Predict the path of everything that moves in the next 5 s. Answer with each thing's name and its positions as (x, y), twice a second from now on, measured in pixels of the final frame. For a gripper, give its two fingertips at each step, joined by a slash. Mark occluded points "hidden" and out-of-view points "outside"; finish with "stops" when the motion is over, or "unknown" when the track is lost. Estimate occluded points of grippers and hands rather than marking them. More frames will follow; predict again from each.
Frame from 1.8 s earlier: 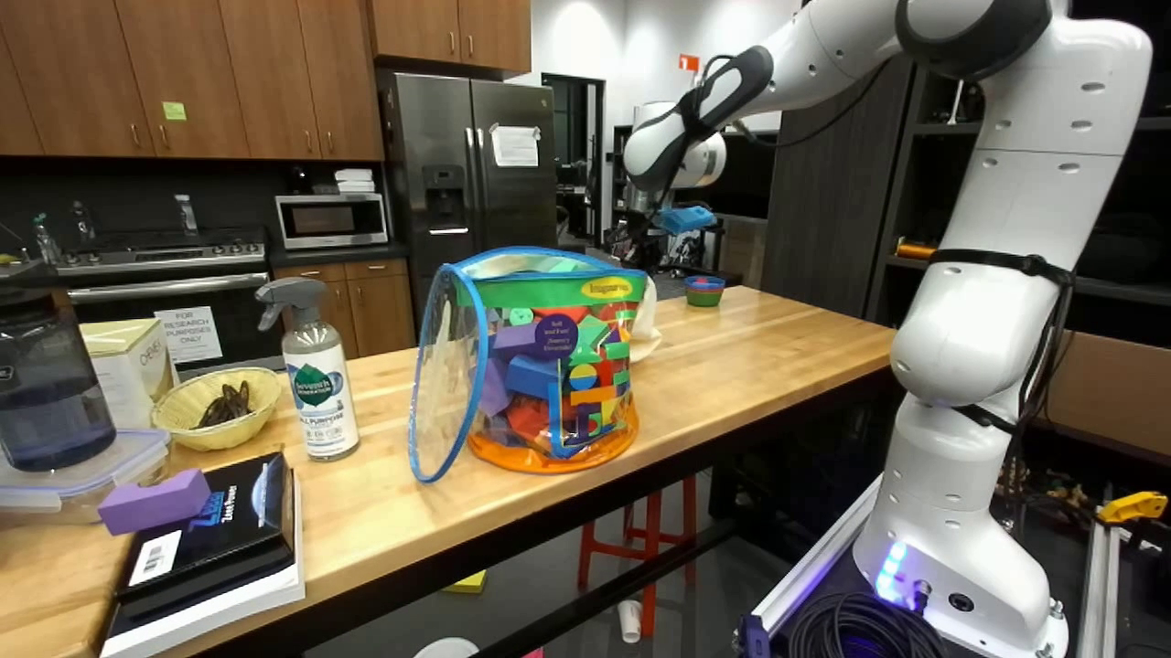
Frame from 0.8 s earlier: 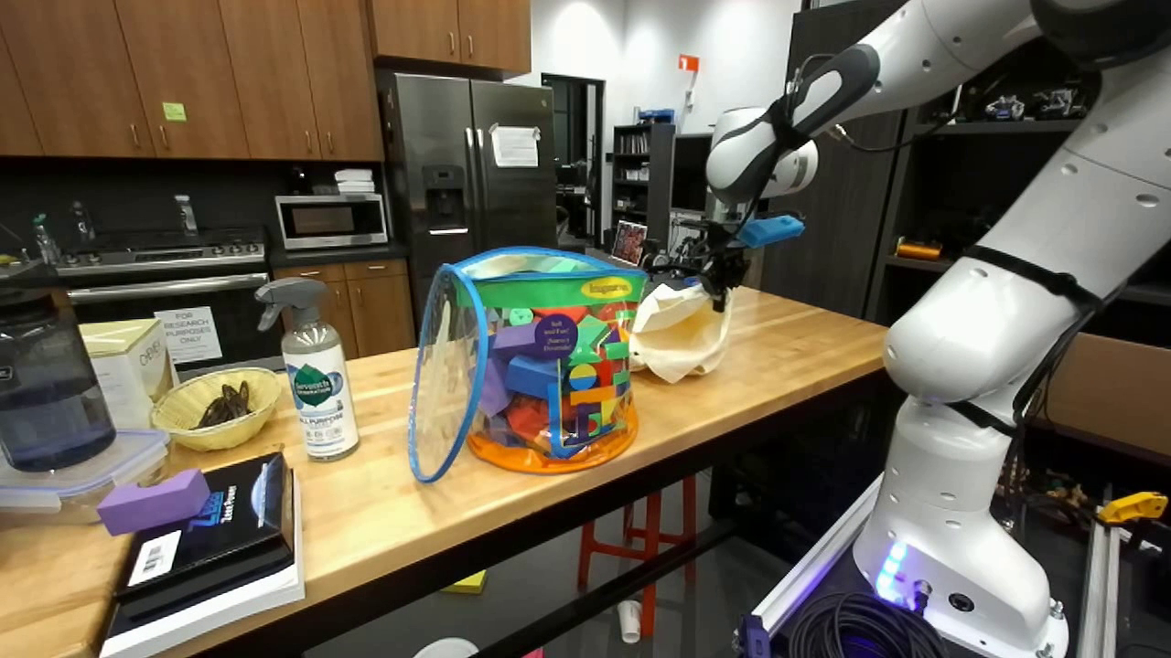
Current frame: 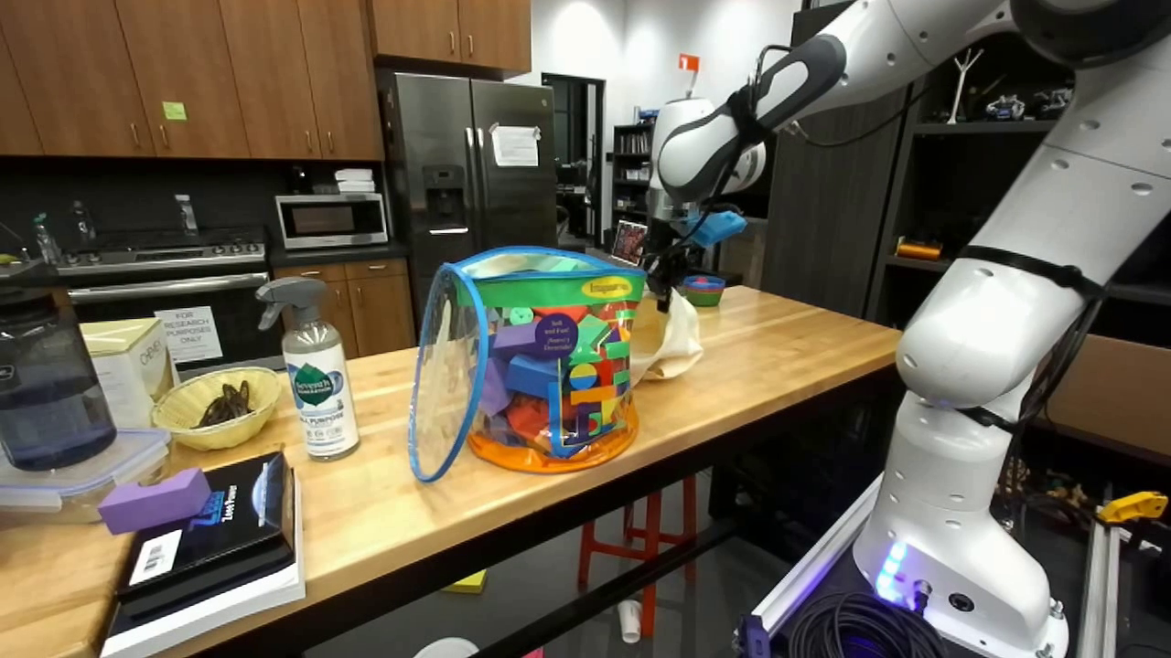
cream canvas tote bag: (653, 336) (628, 333) (610, 330) (601, 327) (593, 325) (600, 320) (624, 316) (661, 320) (700, 333) (715, 343) (695, 349)
clear bag of colorful foam blocks: (532, 362) (514, 366) (500, 371) (490, 374) (481, 377) stops
gripper: (664, 312)/(663, 312) (623, 304)/(622, 305) (585, 298)/(584, 299) (561, 294)/(560, 295) (562, 291)/(561, 292) (597, 295)/(596, 295) (643, 292)/(641, 292) (702, 304)/(701, 304) (759, 339)/(758, 340) (746, 365)/(744, 366) (672, 363)/(670, 364)

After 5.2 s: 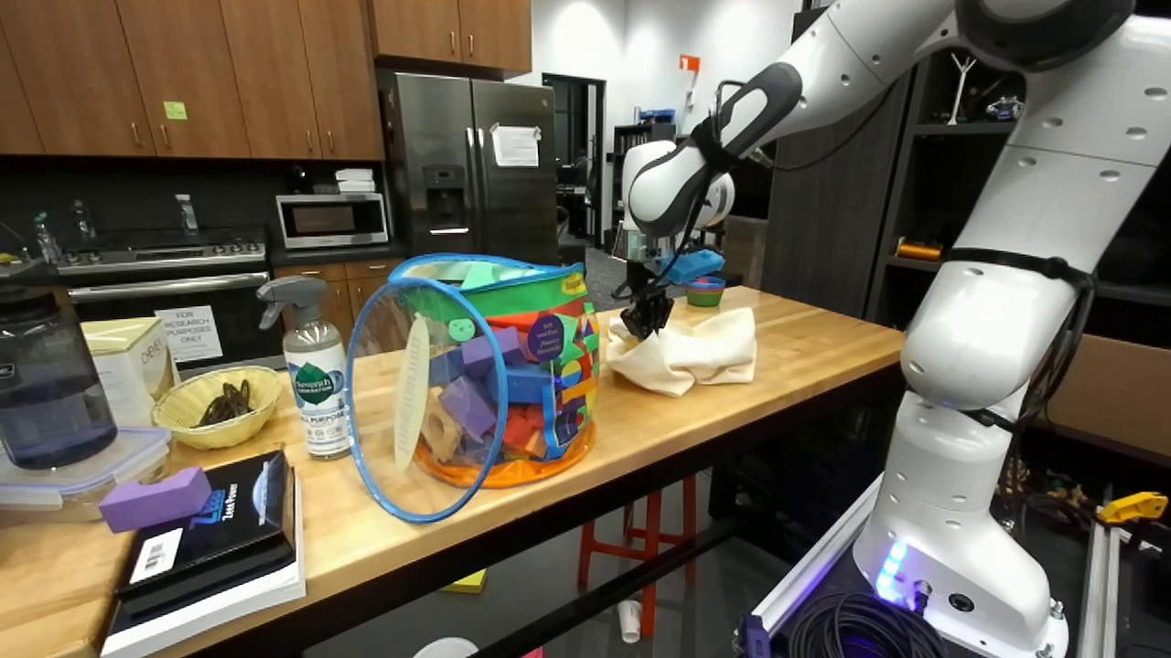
cream canvas tote bag: (682, 351) (688, 341) (693, 330) (709, 322) (745, 318) (765, 322) (784, 330) (780, 336) (753, 338) (720, 340) (687, 336)
gripper: (649, 356)/(647, 357) (623, 334)/(622, 335) (626, 324)/(625, 325) (664, 312)/(662, 313) (727, 309)/(726, 310) (791, 317)/(790, 317) (839, 334)/(836, 334) (795, 349)/(793, 350) (727, 347)/(726, 347) (667, 345)/(666, 345) (636, 334)/(634, 334)

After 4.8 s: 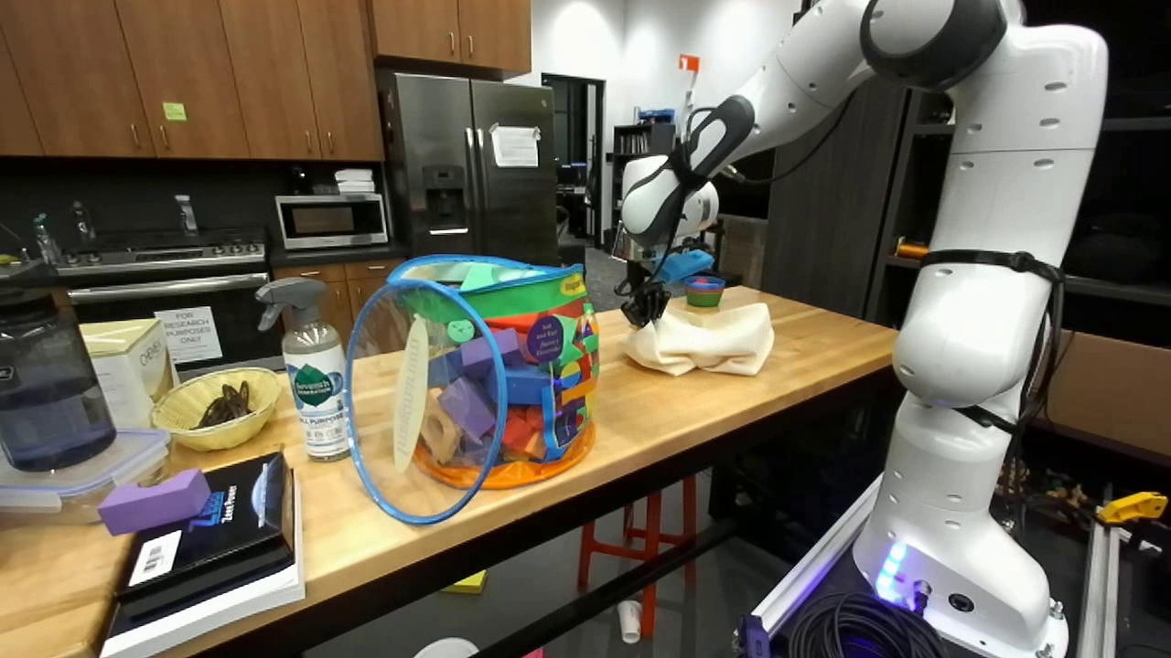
cream canvas tote bag: (699, 340) (670, 330) (642, 313) (614, 286) (592, 263) (591, 254) (602, 271) (638, 298) (668, 325) (684, 350) (712, 359)
gripper: (647, 341)/(646, 342) (618, 313)/(616, 314) (599, 275)/(598, 276) (584, 239)/(583, 240) (589, 200)/(588, 201) (597, 183)/(596, 184) (611, 204)/(609, 205) (655, 230)/(653, 231) (687, 250)/(685, 251) (681, 315)/(679, 316) (711, 335)/(710, 336)

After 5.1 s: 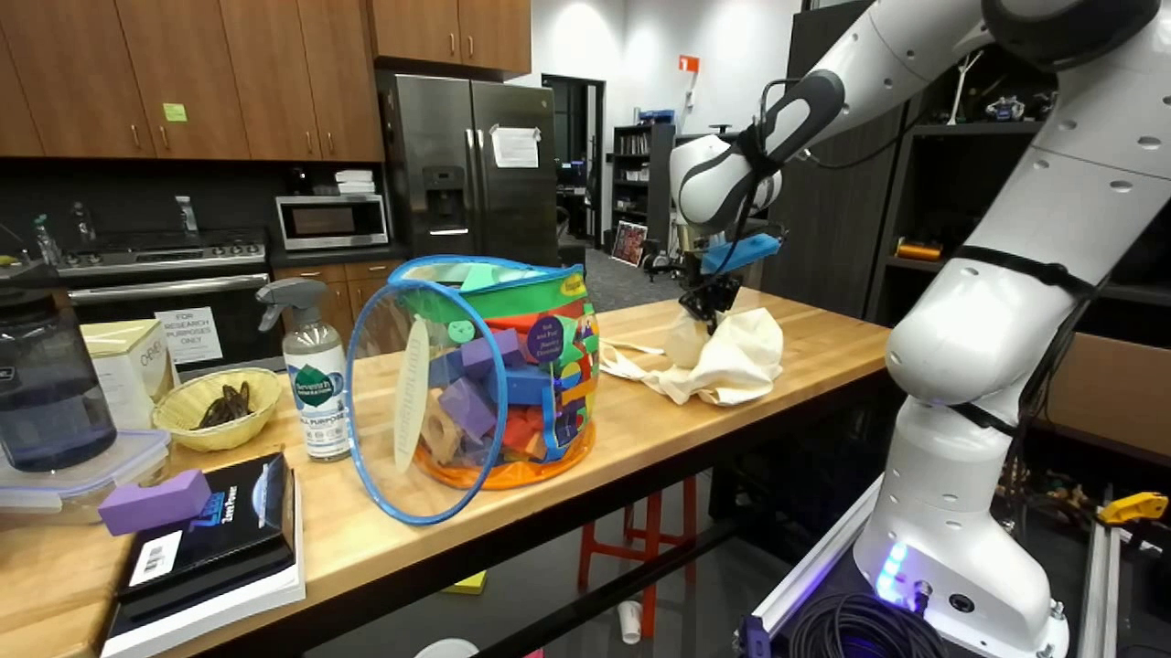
cream canvas tote bag: (717, 358) (756, 351) (770, 343) (741, 327) (690, 317) (642, 314) (614, 319) (609, 328) (610, 339) (633, 346) (677, 349)
gripper: (716, 335)/(714, 335) (753, 336)/(751, 337) (770, 324)/(769, 324) (725, 296)/(723, 297) (669, 284)/(668, 284) (613, 278)/(612, 279) (584, 291)/(583, 291) (575, 326)/(574, 327) (603, 363)/(602, 364) (653, 381)/(651, 382) (719, 392)/(717, 393)

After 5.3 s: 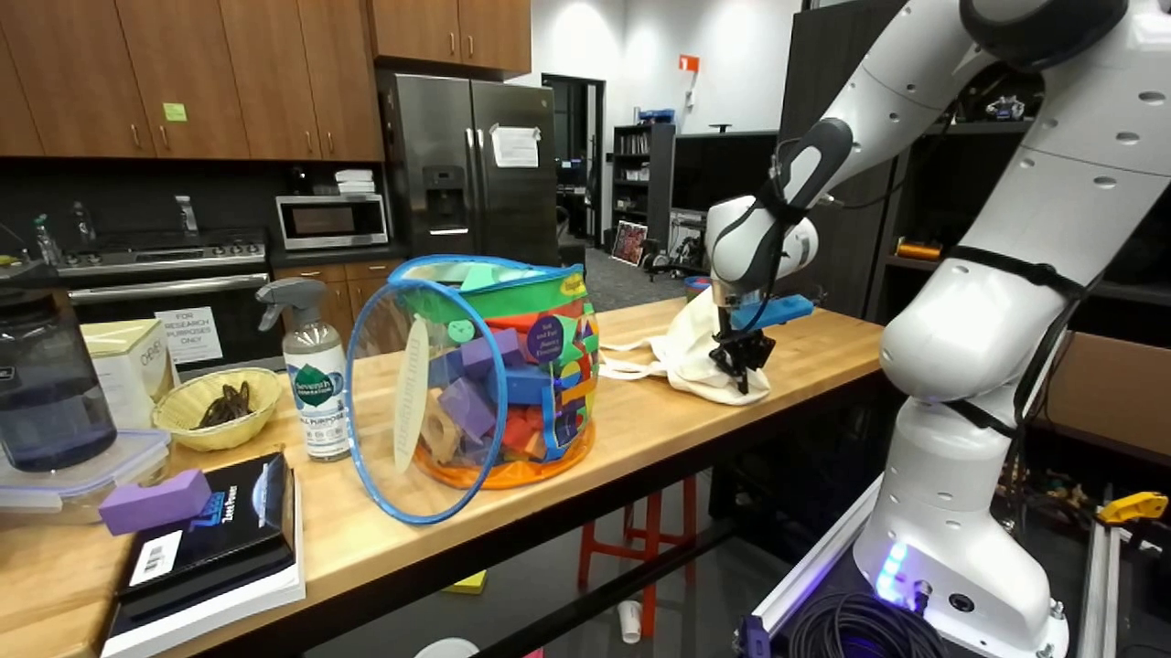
cream canvas tote bag: (704, 351) (748, 345) (752, 339) (732, 327) (703, 318) (657, 320) (630, 323) (633, 327) (635, 331) (652, 335) (677, 338)
gripper: (746, 392)/(744, 393) (797, 383)/(794, 384) (799, 376)/(797, 377) (733, 344)/(731, 345) (671, 317)/(670, 318) (617, 311)/(616, 312) (576, 323)/(574, 324) (575, 338)/(573, 339) (635, 345)/(633, 345) (692, 354)/(689, 355) (729, 360)/(716, 364)

